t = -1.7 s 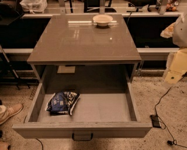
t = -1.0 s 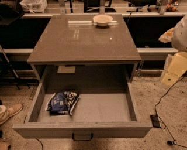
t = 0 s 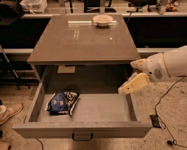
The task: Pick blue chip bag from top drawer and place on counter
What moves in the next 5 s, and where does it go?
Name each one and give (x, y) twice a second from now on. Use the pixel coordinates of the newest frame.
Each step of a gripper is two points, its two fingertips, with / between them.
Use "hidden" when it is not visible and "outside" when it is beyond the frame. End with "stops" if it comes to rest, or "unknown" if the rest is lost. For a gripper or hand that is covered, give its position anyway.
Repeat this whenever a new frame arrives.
robot gripper: (120, 92)/(131, 64) (115, 94)/(126, 67) (106, 98)/(117, 71) (94, 103)/(106, 77) (84, 105)/(98, 81) (78, 103)/(95, 80) (74, 104)/(92, 82) (70, 107)/(89, 85) (65, 110)/(83, 88) (61, 109)/(77, 88) (59, 105)/(70, 91)

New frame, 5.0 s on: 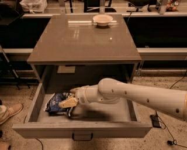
blue chip bag: (60, 104) (61, 103) (68, 96) (79, 87) (89, 78) (95, 68) (98, 52) (99, 35) (96, 25) (98, 20) (103, 25)
robot gripper: (59, 105)/(70, 91) (64, 98)/(68, 92) (73, 90)/(75, 87) (85, 82)/(87, 78) (96, 74)/(99, 70) (103, 63)/(106, 59) (107, 48)/(110, 43) (107, 31)/(111, 27) (104, 21)/(107, 16) (105, 16)/(108, 13) (104, 20)/(116, 13)

